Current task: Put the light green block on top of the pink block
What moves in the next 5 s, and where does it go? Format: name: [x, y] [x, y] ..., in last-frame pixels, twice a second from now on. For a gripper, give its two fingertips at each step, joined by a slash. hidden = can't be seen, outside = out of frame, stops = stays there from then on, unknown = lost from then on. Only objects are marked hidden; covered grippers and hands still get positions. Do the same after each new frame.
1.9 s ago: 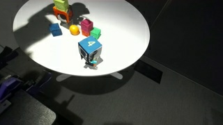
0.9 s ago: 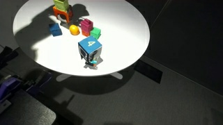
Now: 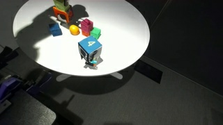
light green block: [61, 4] [62, 1] [69, 0] [77, 0] [79, 2] [82, 5] [83, 9] [85, 12] [85, 14] [86, 15] [86, 17]
black robot gripper: [58, 1]/[66, 6] outside outside outside outside [77, 1]/[86, 6] [79, 5]/[88, 10] [80, 8]/[89, 14] [81, 9]/[89, 15] [80, 10]/[90, 16] [78, 10]/[92, 16]

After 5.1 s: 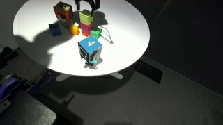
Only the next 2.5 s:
black robot gripper: [78, 10]/[92, 16] [77, 3]/[92, 9] [74, 0]/[88, 4] outside outside outside

